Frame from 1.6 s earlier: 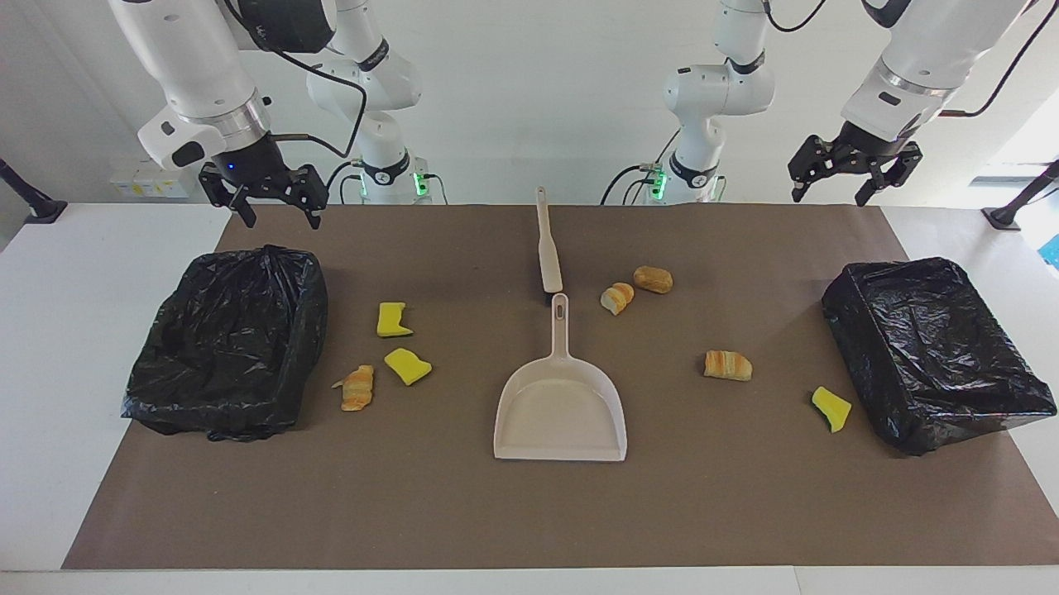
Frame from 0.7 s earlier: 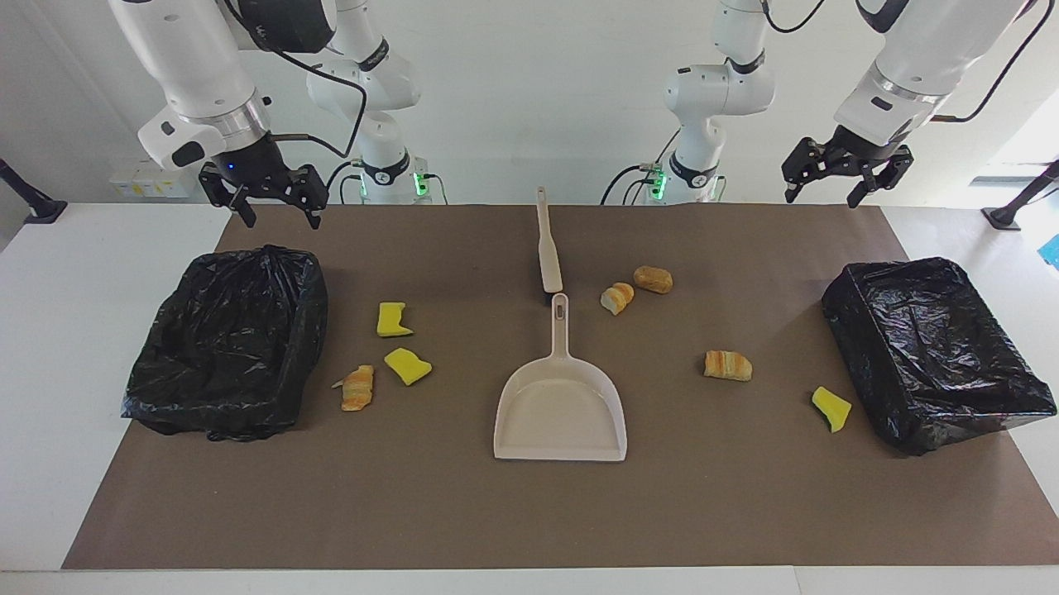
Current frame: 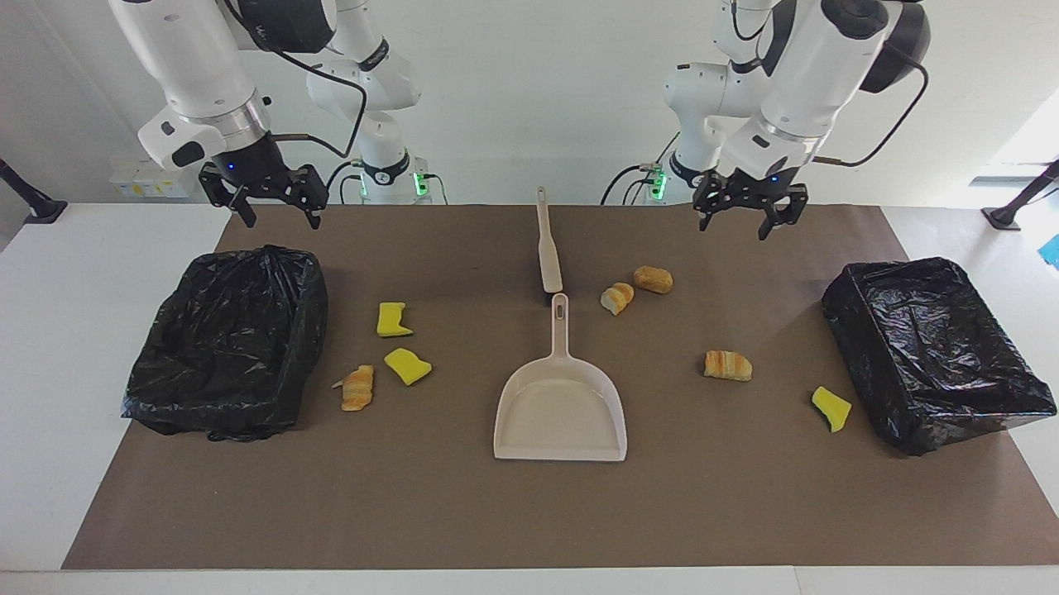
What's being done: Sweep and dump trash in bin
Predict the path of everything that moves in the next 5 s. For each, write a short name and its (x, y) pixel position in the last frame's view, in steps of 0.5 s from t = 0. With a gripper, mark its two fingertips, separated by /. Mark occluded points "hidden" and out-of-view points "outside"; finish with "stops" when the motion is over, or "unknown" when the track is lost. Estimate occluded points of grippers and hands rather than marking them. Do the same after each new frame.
beige hand brush: (548, 250) (548, 250) (548, 250) (548, 250) (548, 250) hidden (609, 241) (673, 255) (724, 281) (771, 304) (812, 330)
robot's left gripper: (707, 227)/(762, 235) (615, 233)/(663, 242) (548, 230)/(589, 238) (527, 216)/(565, 223) (533, 220)/(556, 224) (550, 229)/(561, 230) (595, 207)/(606, 206) (650, 213)/(662, 210) (705, 249)/(717, 247) (744, 269)/(756, 266) (784, 291)/(796, 289)
robot's right gripper: (254, 223)/(314, 225) (269, 223)/(328, 223) (324, 239)/(383, 237) (406, 291)/(460, 288) (477, 317)/(527, 317) (527, 330)/(575, 330) (543, 334)/(590, 334) (547, 337)/(581, 337) (551, 339)/(575, 340) (555, 338)/(569, 338) (540, 320)/(555, 317)

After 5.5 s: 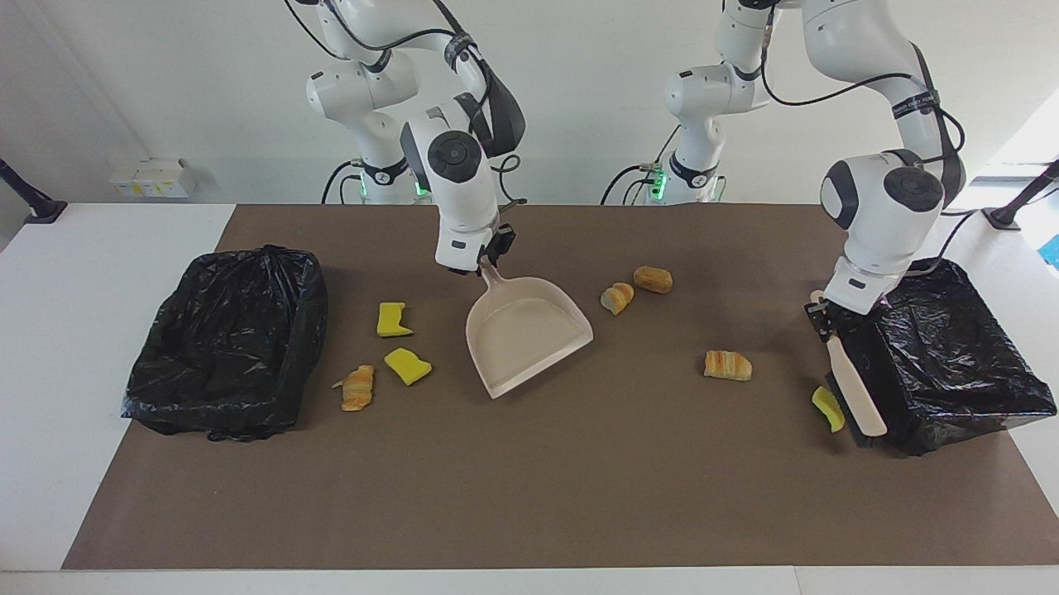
beige dustpan: (525, 326) (537, 280) (531, 265) (527, 280) (538, 286) (548, 286) (550, 286) (552, 286) (556, 283) stops
beige hand brush: (850, 378) (782, 383) (740, 348) (748, 334) (681, 322) (645, 290) (679, 295) (717, 317) (668, 309) (623, 298) (606, 280)
yellow sponge piece: (829, 408) (786, 395) (725, 363) (725, 364) (661, 347) (621, 315) (616, 305) (617, 308) (607, 294) (595, 278) (571, 259)
striped croissant piece: (728, 365) (728, 365) (674, 343) (662, 339) (664, 341) (662, 339) (662, 339) (657, 337) (631, 324) (604, 309) (571, 290)
robot's left gripper: (825, 338)/(839, 337) (775, 345)/(788, 344) (705, 302)/(719, 301) (747, 293)/(760, 295) (677, 281)/(689, 285) (634, 245)/(646, 248) (698, 260)/(709, 263) (719, 283)/(730, 287) (674, 276)/(685, 280) (624, 259)/(635, 263) (602, 244)/(613, 247)
robot's right gripper: (479, 273)/(492, 266) (488, 243)/(498, 234) (473, 234)/(481, 224) (470, 255)/(477, 245) (480, 260)/(487, 250) (492, 260)/(499, 251) (494, 261)/(501, 251) (495, 262)/(501, 252) (499, 262)/(506, 252) stops

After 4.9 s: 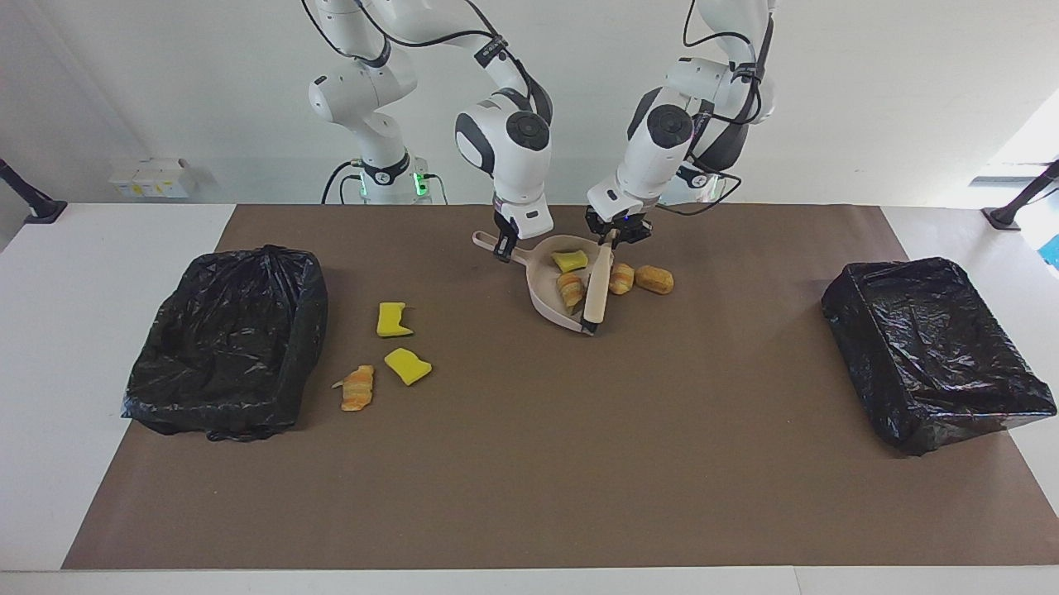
beige hand brush: (599, 279) (658, 283) (699, 273) (656, 273) (607, 256) (622, 257) (651, 255) (633, 252) (590, 235) (610, 249) (656, 268)
yellow sponge piece: (571, 259) (569, 256) (563, 250) (563, 250) (563, 250) (563, 250) (563, 250) (562, 253) (548, 256) stops
striped croissant piece: (571, 291) (572, 288) (572, 281) (572, 279) (563, 278) (551, 279) (551, 280) (552, 283) stops
small croissant piece: (620, 279) (620, 274) (619, 271) (616, 265) (616, 266) hidden (616, 271) (611, 269) (573, 260) (570, 267) (574, 273)
brown bread roll: (654, 279) (654, 279) (654, 279) (628, 278) (593, 278) (586, 283) (586, 283) (586, 287) (575, 290) (573, 298) (576, 303)
robot's left gripper: (600, 244)/(611, 247) (641, 245)/(652, 244) (675, 240)/(685, 236) (633, 240)/(643, 238) (587, 229)/(598, 229) (602, 224)/(614, 224) (639, 220)/(649, 219) (623, 218)/(633, 218) (571, 197)/(581, 200) (605, 221)/(615, 222) (634, 228)/(645, 228)

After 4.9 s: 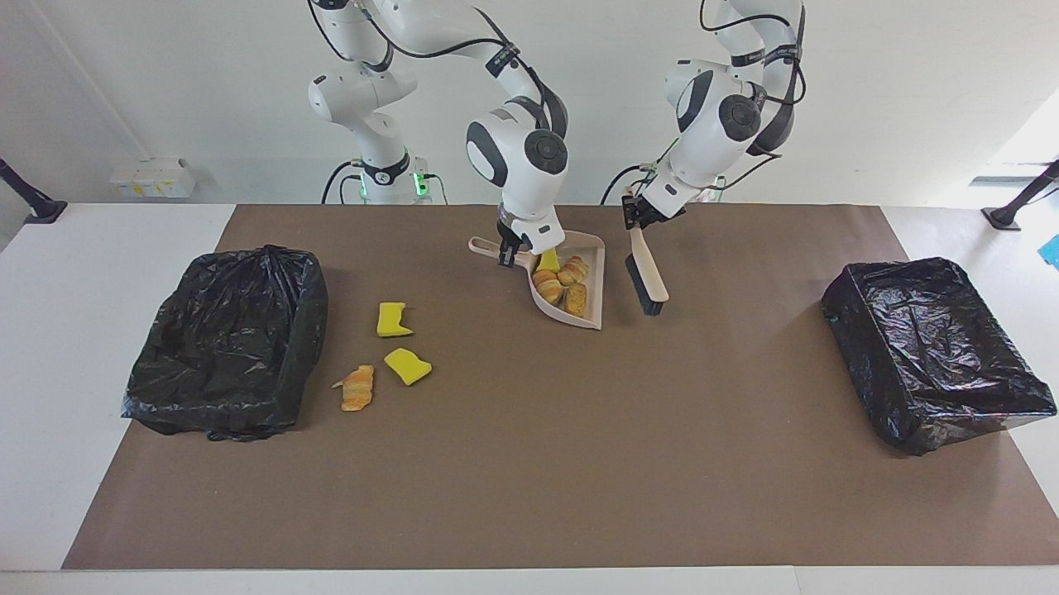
beige dustpan: (558, 278) (562, 291) (485, 301) (389, 300) (278, 283) (192, 269) (157, 271) (144, 271) (139, 279) (139, 285) (170, 277)
beige hand brush: (645, 264) (684, 277) (659, 274) (622, 264) (591, 252) stops
yellow sponge piece: (548, 259) (554, 271) (478, 280) (382, 277) (276, 257) (206, 248) (207, 263) (203, 264) (211, 292) (216, 327) (218, 322)
striped croissant piece: (548, 286) (551, 297) (472, 311) (373, 311) (263, 292) (189, 280) (229, 317) (253, 324) stops
small croissant piece: (572, 269) (579, 284) (505, 293) (411, 292) (306, 276) (233, 269) (267, 302) (283, 312) stops
brown bread roll: (576, 299) (577, 314) (498, 328) (398, 330) (287, 314) (211, 306) (251, 333) (272, 342) stops
robot's left gripper: (628, 228)/(639, 228) (662, 238)/(673, 238) (668, 245)/(679, 245) (596, 225)/(607, 225) (580, 222)/(591, 222) (577, 226)/(604, 225) (616, 260)/(657, 258) (701, 270)/(748, 274) (764, 242)/(817, 250) (786, 232)/(842, 238) (791, 232)/(848, 235)
robot's right gripper: (503, 265)/(506, 253) (505, 274)/(510, 262) (436, 291)/(441, 278) (309, 283)/(317, 269) (191, 248)/(201, 234) (98, 220)/(111, 207) (64, 230)/(75, 216) (57, 230)/(67, 215) (61, 251)/(68, 234) (55, 251)/(60, 233) (78, 231)/(88, 215)

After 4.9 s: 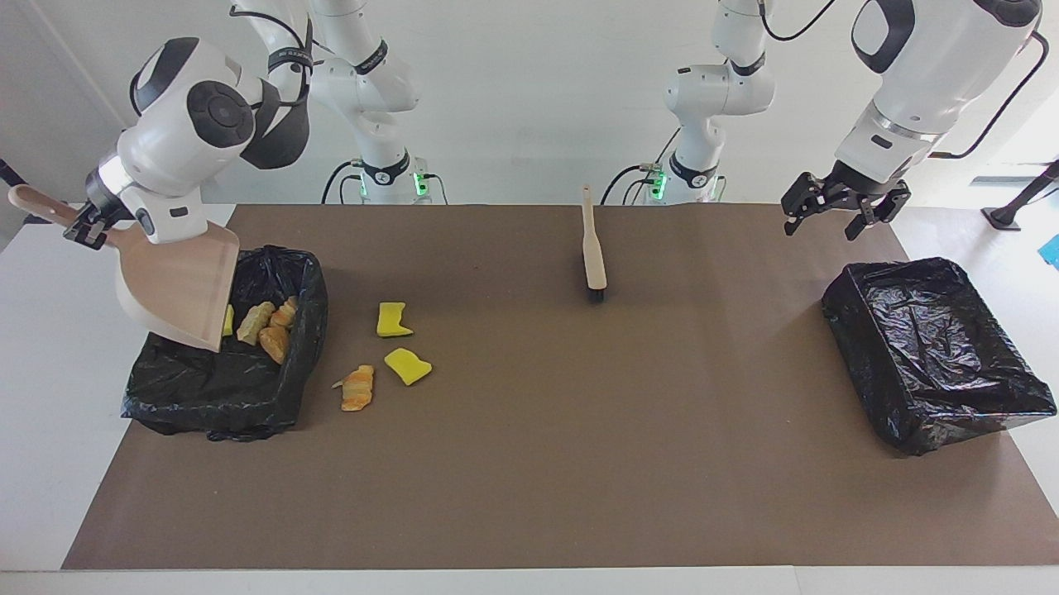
beige dustpan: (161, 276) (240, 284) (347, 306) (451, 330) (538, 354) (569, 374) (582, 385) stops
robot's right gripper: (72, 235)/(81, 219) (158, 226)/(174, 215) (295, 237)/(312, 230) (435, 261)/(452, 258) (528, 288)/(544, 286) (560, 311)/(575, 309) (566, 326)/(580, 325) (567, 331)/(582, 329) (554, 312)/(591, 308) (567, 229)/(601, 227) (564, 206)/(593, 203)

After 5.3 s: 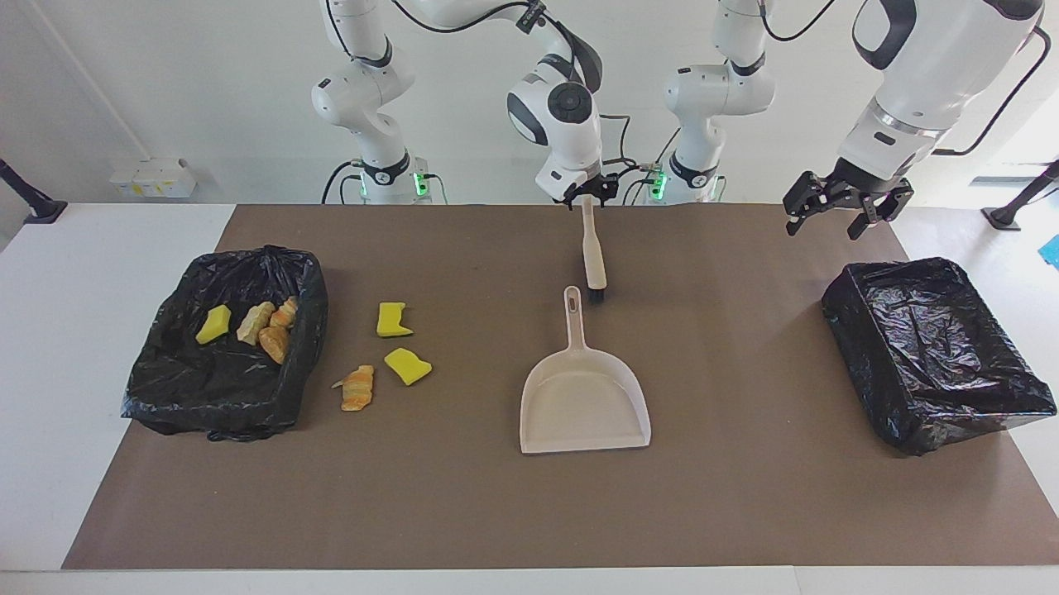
beige dustpan: (584, 388) (584, 388) (584, 388) (584, 388) (584, 388) (584, 388) (575, 389) (561, 390) (587, 403) (604, 391) (602, 377)
beige hand brush: (592, 250) (592, 250) (592, 249) (586, 248) (550, 253) (491, 269) (436, 281) (382, 290) (378, 279) (384, 279) (386, 284)
robot's left gripper: (793, 231)/(850, 235) (793, 231)/(850, 235) (793, 231)/(850, 235) (785, 232)/(842, 236) (712, 265)/(769, 272) (615, 319)/(665, 322) (559, 319)/(603, 326) (565, 319)/(584, 322) (594, 328)/(611, 332) (637, 317)/(651, 326) (664, 314)/(674, 327)
robot's right gripper: (573, 208)/(602, 205) (572, 210)/(598, 208) (578, 214)/(598, 212) (580, 214)/(591, 213) (545, 211)/(556, 211) (486, 223)/(497, 226) (426, 240)/(437, 244) (392, 239)/(404, 244) (407, 240)/(417, 247) (418, 247)/(427, 254) (401, 253)/(410, 259)

